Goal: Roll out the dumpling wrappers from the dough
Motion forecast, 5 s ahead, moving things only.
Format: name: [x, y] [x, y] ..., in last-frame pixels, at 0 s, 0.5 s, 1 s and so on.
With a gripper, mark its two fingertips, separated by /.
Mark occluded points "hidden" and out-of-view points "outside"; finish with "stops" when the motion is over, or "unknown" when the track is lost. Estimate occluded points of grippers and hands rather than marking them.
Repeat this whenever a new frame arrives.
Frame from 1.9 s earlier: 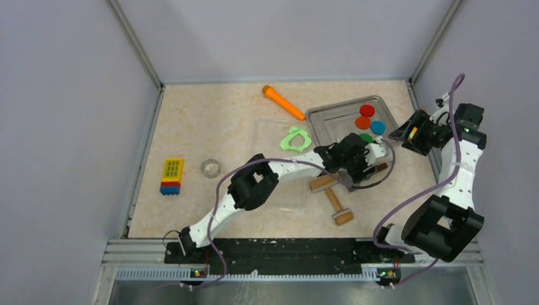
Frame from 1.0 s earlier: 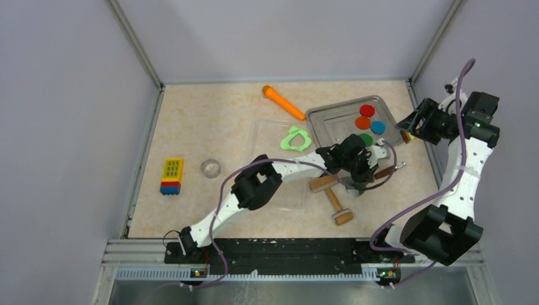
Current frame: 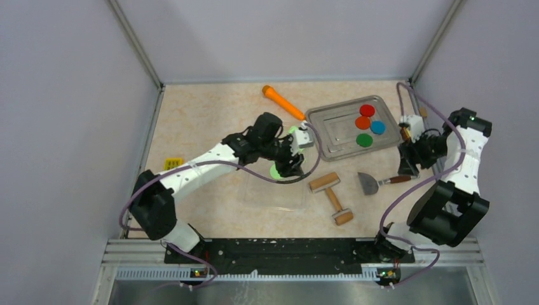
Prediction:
metal spatula with wooden handle: [386, 182] [386, 182] [386, 182] [387, 178] [376, 168] [349, 153] [327, 143] [311, 133] [302, 129] stops
robot's left gripper: [301, 162]/[304, 174] [284, 165]/[288, 178] [283, 162]/[287, 175] [282, 160]/[286, 173] [282, 154]/[287, 167] [294, 136]/[302, 137] [299, 133]/[308, 132] [300, 128]/[300, 128] [289, 124]/[289, 124] stops
robot's right gripper: [400, 173]/[411, 164] [397, 200]/[398, 184] [402, 181]/[404, 167] [398, 184]/[398, 171] [395, 182]/[396, 179] [349, 153]/[350, 149] [334, 145]/[335, 141] [323, 143]/[327, 132] [321, 126]/[333, 125] [315, 126]/[321, 129] [312, 128]/[316, 130]

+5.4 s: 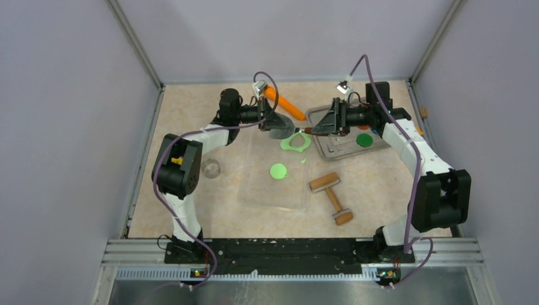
metal spatula with wooden handle: [302, 130] [305, 137] [311, 151] [319, 171] [321, 170] [321, 166] [316, 164] [310, 163] [304, 162] [306, 157] [336, 134]
light green dough disc: [279, 171] [279, 171] [279, 171] [279, 171] [279, 171] [279, 170] [278, 170] [278, 170] [277, 169] [280, 163] [309, 136]
robot's left gripper: [290, 125]/[290, 125] [289, 127]/[290, 126] [261, 135]/[271, 133] [238, 152]/[250, 152] [244, 161]/[251, 160] [250, 161]/[250, 161] stops
robot's right gripper: [311, 131]/[316, 134] [313, 134]/[315, 134] [321, 151]/[324, 151] [327, 169]/[330, 170] [329, 168]/[333, 169] [326, 163]/[329, 164] [324, 162]/[328, 163] [314, 161]/[317, 162] [311, 161]/[314, 161] [310, 157]/[312, 157] [329, 139]/[332, 139]

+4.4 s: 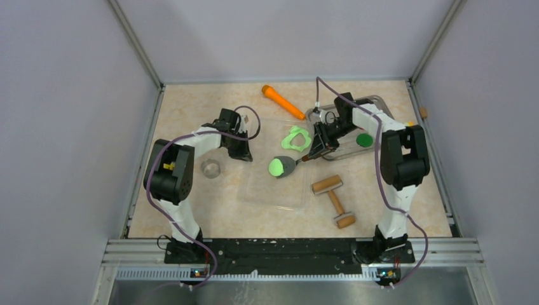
metal spatula with wooden handle: [302, 160] [332, 137] [356, 121] [354, 135] [364, 126] [361, 121] [363, 116] [349, 111] [339, 107] [353, 116] [381, 151]
light green dough disc: [276, 167] [305, 140] [329, 121] [330, 137] [345, 133] [350, 131] [355, 127] [345, 124] [341, 128] stops
robot's left gripper: [251, 160]/[251, 160] [251, 160]/[251, 160] [251, 159]/[252, 159] [254, 160]/[254, 160] [255, 160]/[255, 160] [254, 160]/[255, 160] [254, 160]/[255, 160] [254, 160]/[255, 160] [254, 160]/[255, 160] [253, 152]/[257, 152] [251, 139]/[259, 140]
robot's right gripper: [310, 158]/[312, 158] [322, 144]/[325, 144] [362, 119]/[366, 120] [362, 132]/[365, 134] [372, 121]/[377, 122] [360, 112]/[364, 110] [365, 108]/[369, 105] [346, 101]/[351, 97] [338, 100]/[342, 96] [352, 96]/[356, 93] [389, 154]/[393, 153]

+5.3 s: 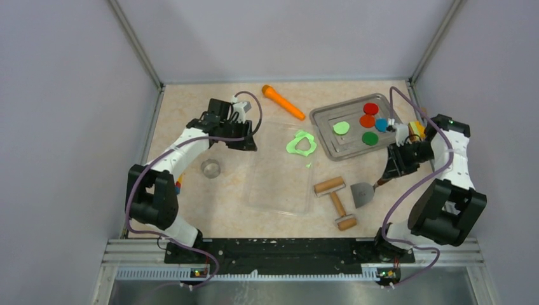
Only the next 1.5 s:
metal spatula with wooden handle: [376, 185] [381, 186] [386, 191] [386, 191]
robot's left gripper: [249, 148]/[257, 149] [249, 152]/[256, 153] [241, 151]/[252, 153] [215, 103]/[236, 105]
robot's right gripper: [385, 178]/[388, 177] [391, 177]/[401, 174] [406, 163]/[427, 155] [383, 113]/[407, 107]

